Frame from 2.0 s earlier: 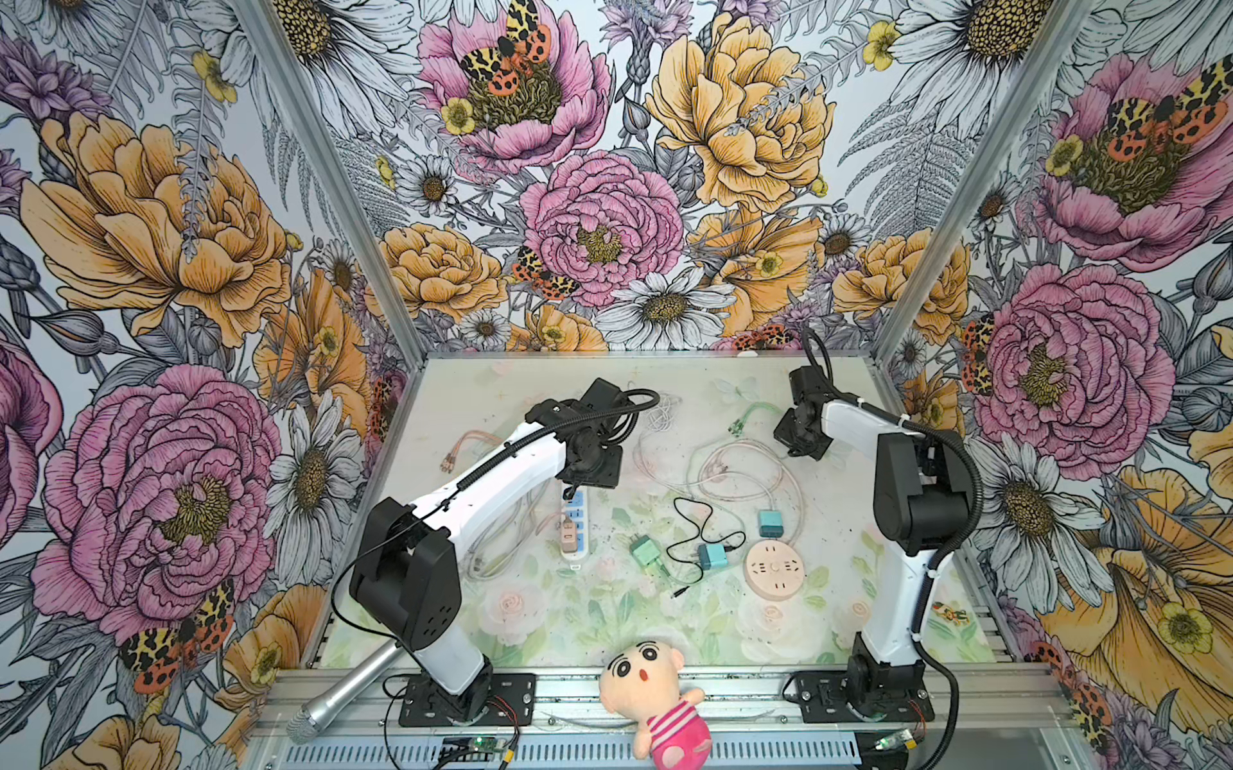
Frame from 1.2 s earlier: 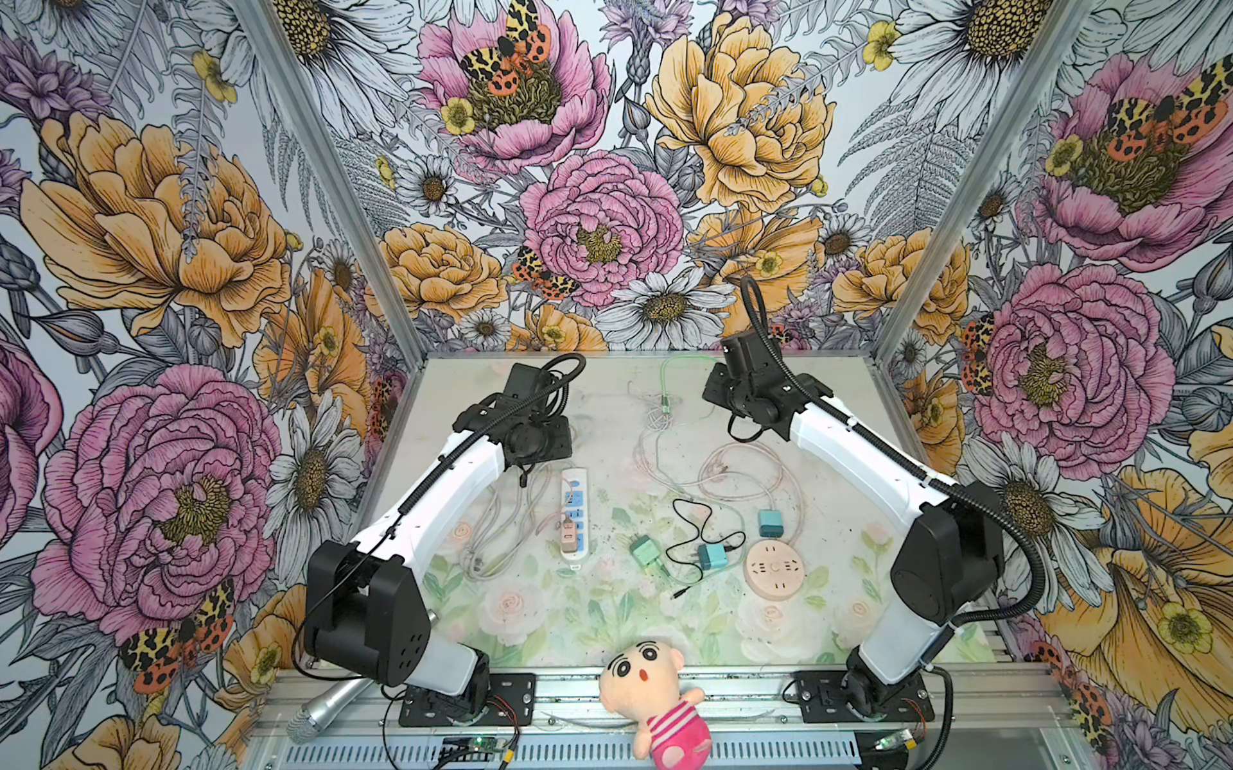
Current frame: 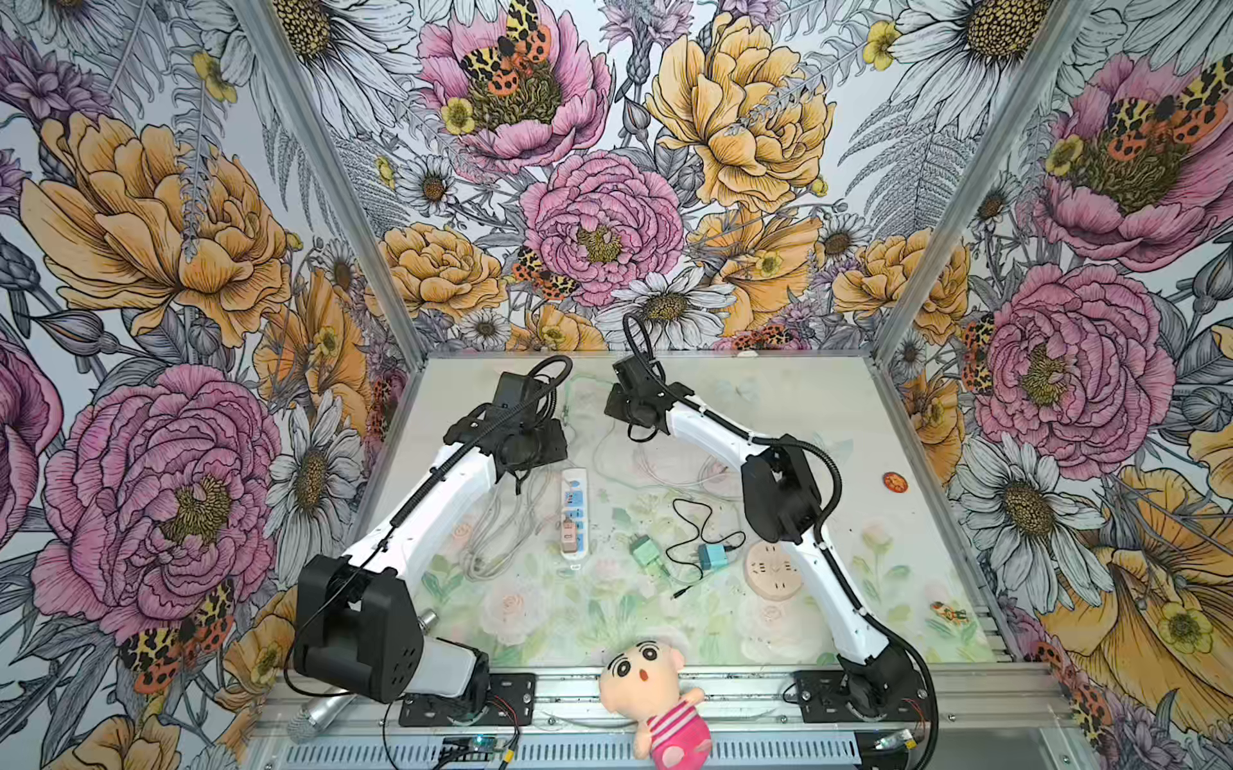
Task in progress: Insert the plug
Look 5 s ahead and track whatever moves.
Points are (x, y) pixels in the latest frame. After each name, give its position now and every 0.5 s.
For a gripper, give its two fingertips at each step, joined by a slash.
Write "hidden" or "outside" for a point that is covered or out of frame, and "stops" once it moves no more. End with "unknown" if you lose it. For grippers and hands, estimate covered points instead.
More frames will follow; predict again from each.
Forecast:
green plug adapter: (645, 552) (645, 552) (645, 552) (645, 552) (645, 552) (645, 552) (647, 552) (649, 551) (663, 532) (687, 508) (692, 482)
left gripper: (539, 464)/(564, 456) (539, 464)/(566, 456) (583, 489)/(609, 489) (617, 519)/(643, 522) (630, 545)/(658, 543) (632, 552)/(658, 542) (634, 551)/(658, 541) (637, 549)/(659, 541) (653, 531)/(673, 522) (676, 508)/(695, 497) (683, 483)/(701, 470)
right gripper: (607, 408)/(615, 416) (607, 418)/(622, 427) (677, 435)/(694, 444) (727, 459)/(746, 468) (742, 484)/(761, 491) (744, 487)/(764, 495) (745, 486)/(760, 482) (747, 484)/(757, 466) (752, 480)/(757, 455) (758, 480)/(761, 453) (766, 479)/(765, 452)

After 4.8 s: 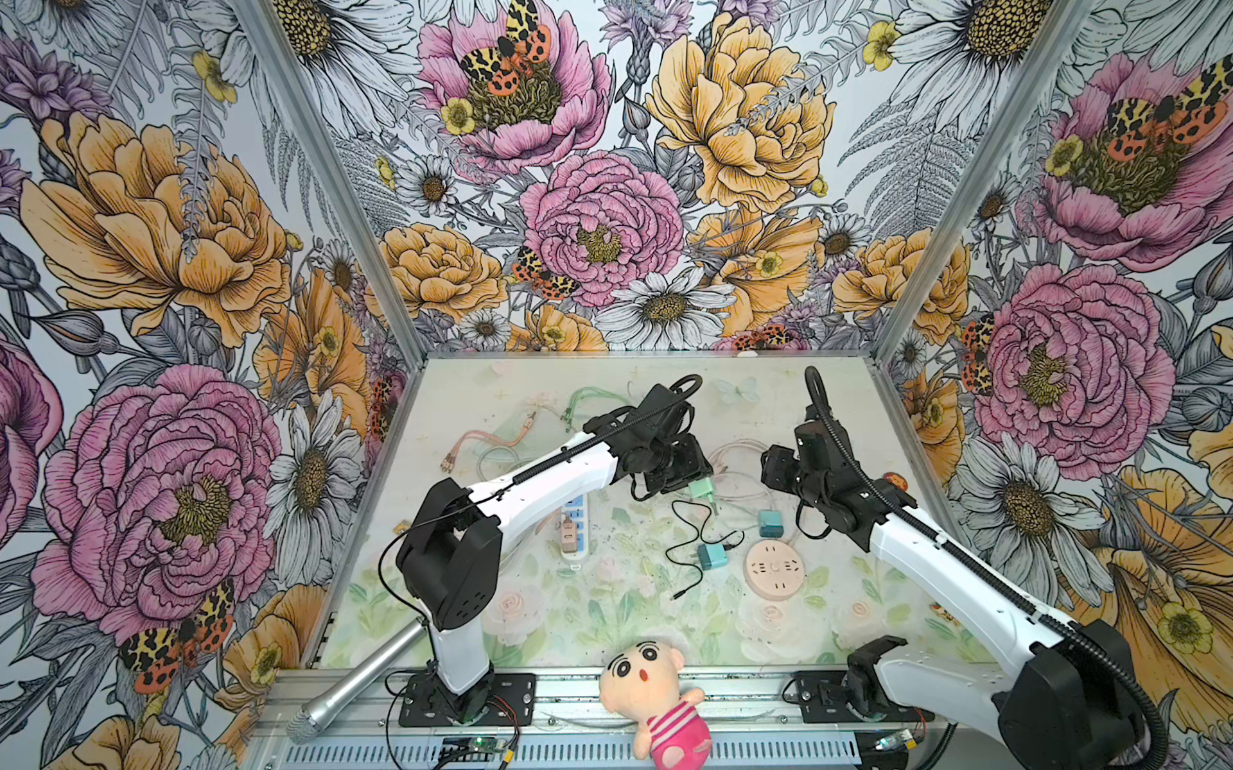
green plug adapter: (699, 487) (680, 474) (661, 452) (653, 436) (644, 431) (644, 434) (644, 434) (646, 431) (651, 427) stops
left gripper: (690, 487)/(709, 475) (672, 476)/(688, 463) (653, 454)/(665, 439) (644, 438)/(654, 421) (634, 433)/(645, 416) (634, 436)/(645, 418) (635, 436)/(646, 418) (637, 433)/(648, 415) (642, 430)/(652, 414) stops
right gripper: (763, 481)/(765, 454) (771, 476)/(766, 448) (745, 489)/(733, 453) (708, 513)/(690, 472) (686, 520)/(667, 475) (674, 515)/(651, 471) (668, 499)/(646, 458) (665, 487)/(644, 447) (666, 475)/(647, 437) (666, 462)/(651, 427) (667, 456)/(653, 425)

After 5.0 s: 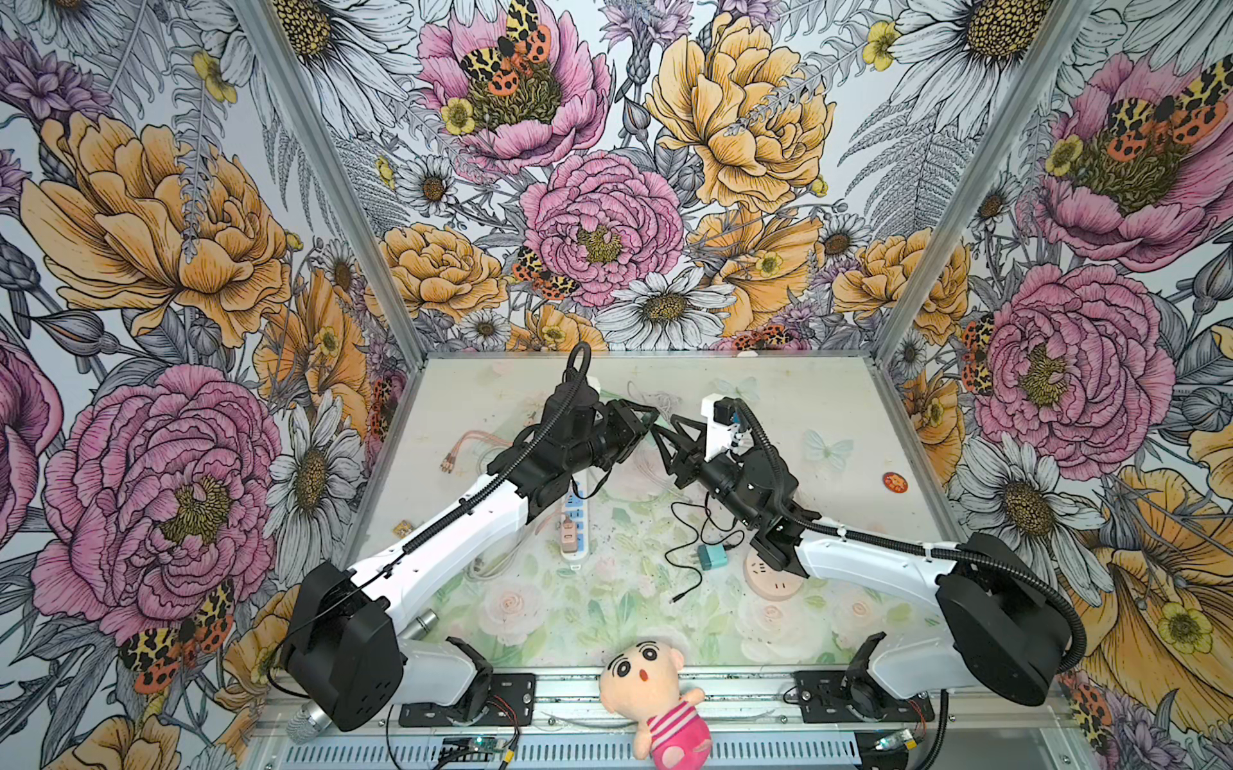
green plug adapter: (659, 424) (659, 424) (661, 424) (661, 408) (649, 402) (644, 403) (640, 404) (620, 417) (611, 431) (604, 435) (607, 440)
left gripper: (647, 427)/(659, 412) (647, 427)/(659, 412) (645, 431)/(661, 408) (586, 452)/(600, 430) (549, 460)/(564, 445) (534, 466)/(552, 448) (519, 471)/(540, 451) (515, 472)/(538, 452) (528, 475)/(553, 458) (519, 488)/(542, 469) (547, 500)/(568, 482)
right gripper: (667, 456)/(653, 425) (651, 431)/(669, 420) (653, 431)/(669, 420) (656, 417)/(671, 404) (645, 412)/(663, 398) (640, 410)/(655, 397) (634, 409)/(648, 395) (616, 422)/(628, 408) (608, 436)/(618, 423) (602, 441)/(611, 427) (603, 446)/(613, 433)

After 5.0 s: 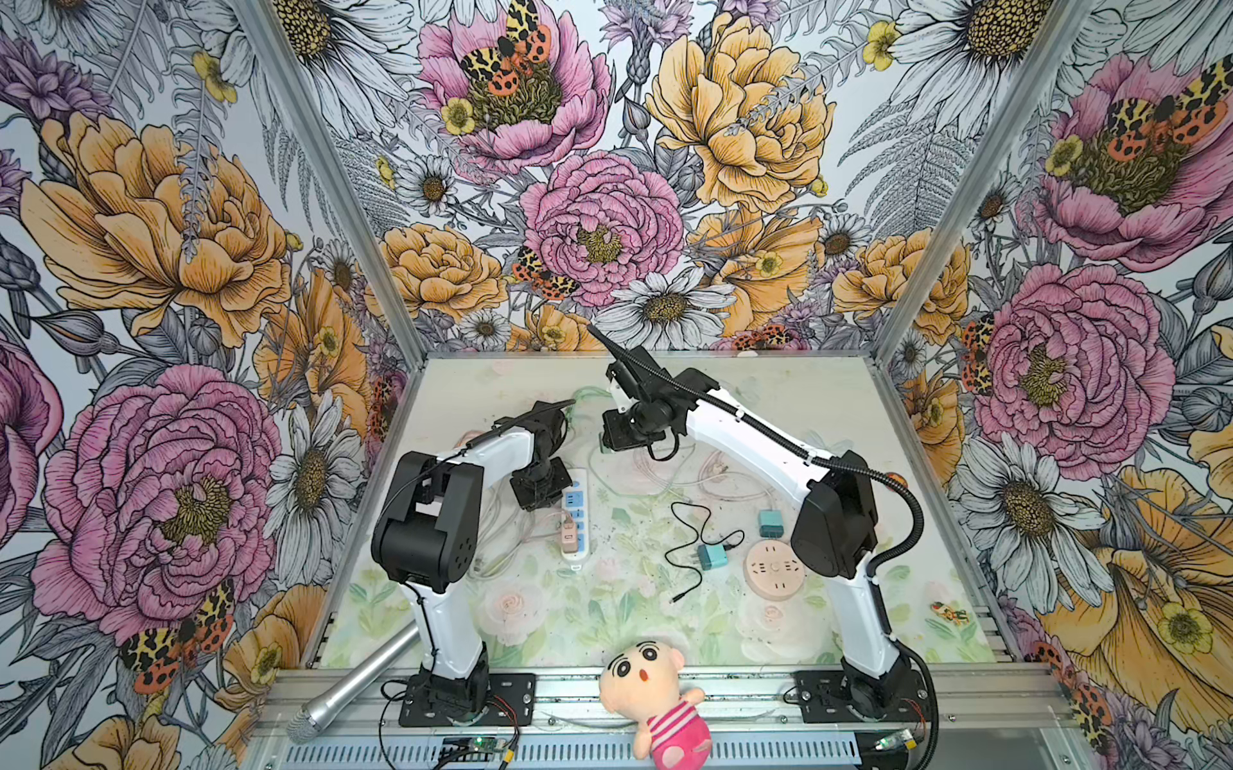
green plug adapter: (607, 441) (614, 454) (615, 463) (603, 472) (601, 482) (601, 491) (602, 493) (608, 493) (620, 490) (629, 484) (639, 476)
white power strip: (574, 514) (602, 515) (609, 516) (609, 516) (609, 516) (609, 516) (609, 516) (610, 516) (622, 511) (636, 507) (644, 504)
left gripper: (549, 501)/(570, 483) (569, 501)/(590, 482) (556, 499)/(577, 480) (529, 496)/(551, 479) (524, 499)/(545, 483) (520, 501)/(541, 483) (523, 501)/(542, 485) (558, 504)/(577, 489) (579, 497)/(597, 481) stops
right gripper: (603, 447)/(613, 433) (611, 462)/(620, 448) (611, 469)/(622, 457) (598, 475)/(612, 467) (595, 482)/(611, 480) (593, 487)/(611, 485) (594, 489)/(611, 487) (598, 489)/(616, 487) (610, 488)/(627, 484) (619, 481)/(637, 479) (630, 474)/(647, 470)

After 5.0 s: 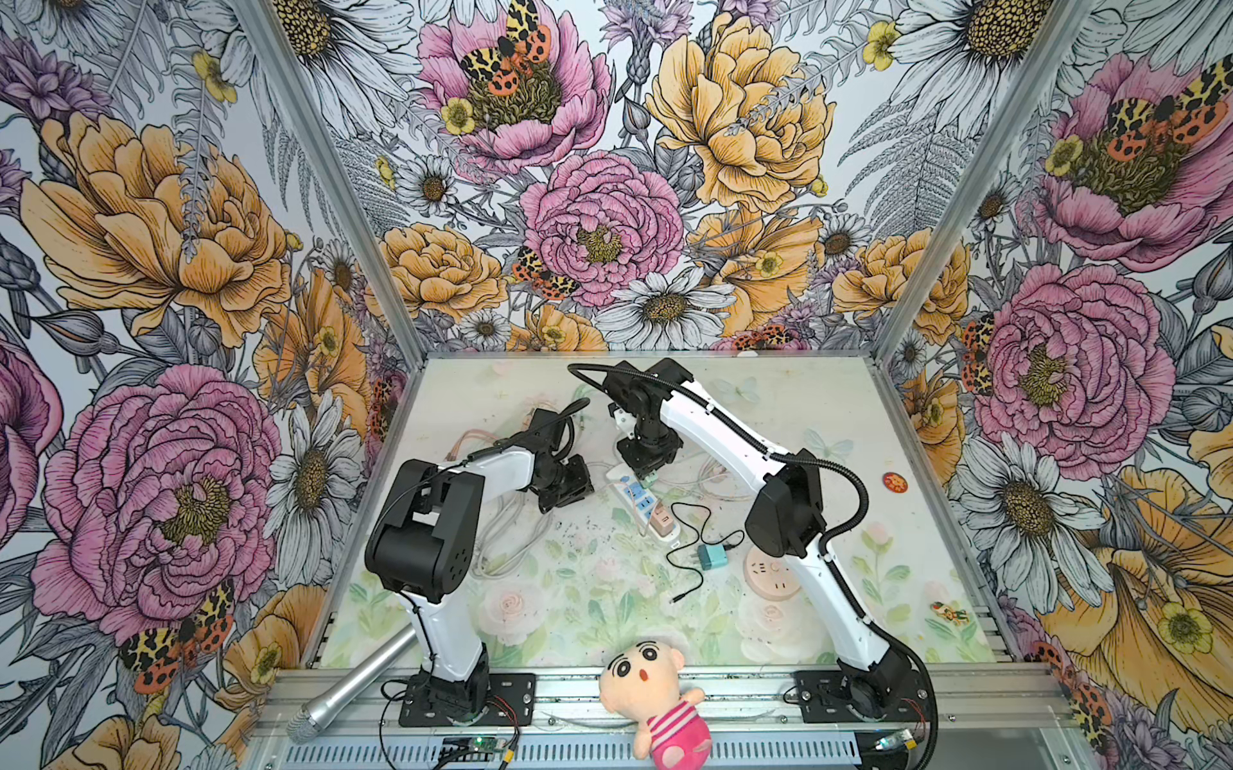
left gripper: (576, 499)/(593, 485) (570, 501)/(588, 487) (553, 499)/(572, 485) (550, 501)/(569, 488) (548, 503)/(568, 490) stops

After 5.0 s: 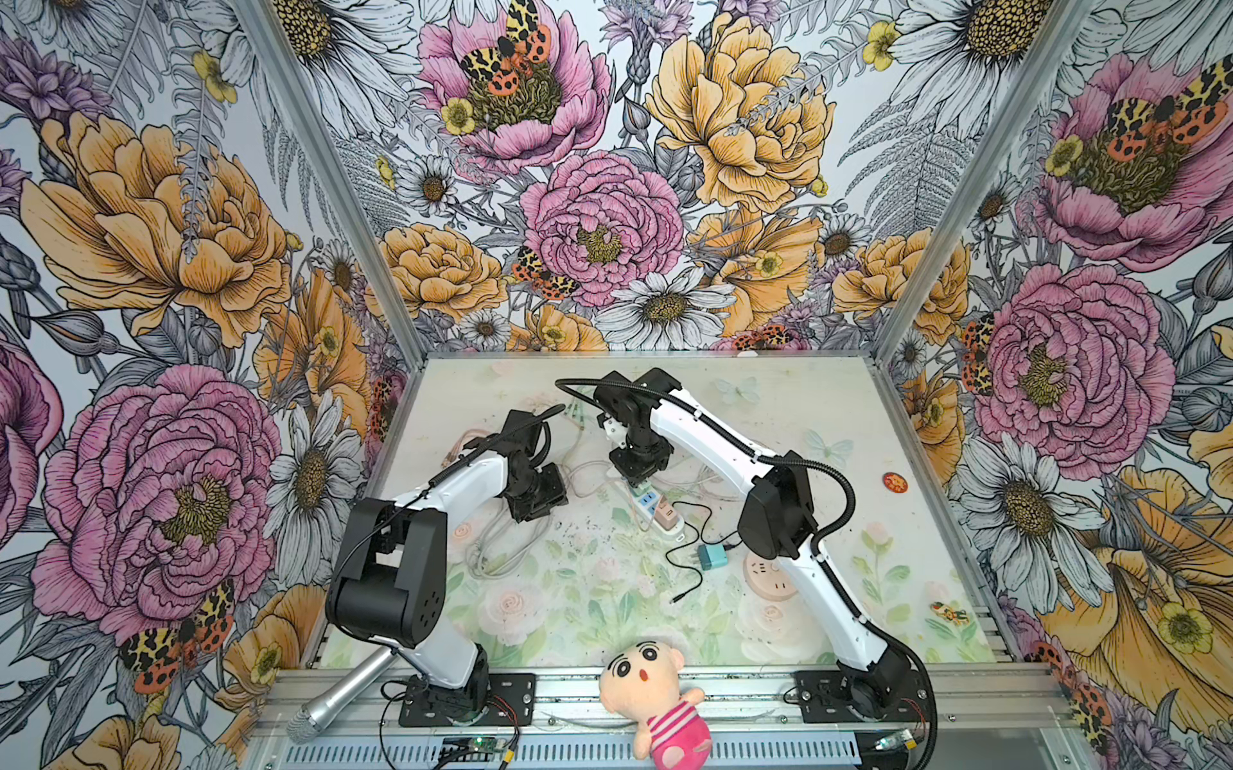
left gripper: (547, 508)/(566, 499) (549, 506)/(570, 497) (554, 498)/(574, 487) (559, 489)/(578, 477) (557, 487)/(578, 475) (555, 490)/(577, 478) (555, 491)/(576, 479) (568, 485)/(588, 473) (586, 470)/(602, 454) (607, 471)/(620, 456) (615, 480)/(627, 463)

